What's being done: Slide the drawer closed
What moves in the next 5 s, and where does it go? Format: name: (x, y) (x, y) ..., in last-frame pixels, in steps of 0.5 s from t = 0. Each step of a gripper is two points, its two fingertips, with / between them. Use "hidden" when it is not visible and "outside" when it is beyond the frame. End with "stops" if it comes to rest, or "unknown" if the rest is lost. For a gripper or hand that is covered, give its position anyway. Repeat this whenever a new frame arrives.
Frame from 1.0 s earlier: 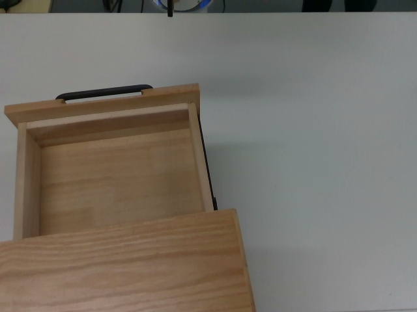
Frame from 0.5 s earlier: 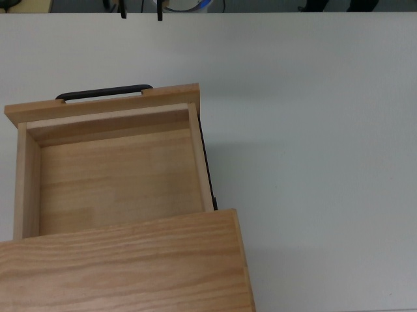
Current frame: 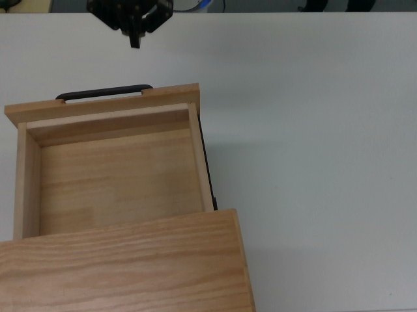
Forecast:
wooden drawer with black handle: (111, 166) (111, 166) (112, 189) (116, 246) (120, 301) stops
gripper: (135, 47)/(136, 47) (132, 71)/(133, 71) (129, 105)/(129, 105) (125, 166)/(126, 166) (127, 217)/(128, 217) (128, 203)/(128, 203) (136, 94)/(137, 94) (140, 10)/(141, 10) (120, 2)/(148, 4) outside outside

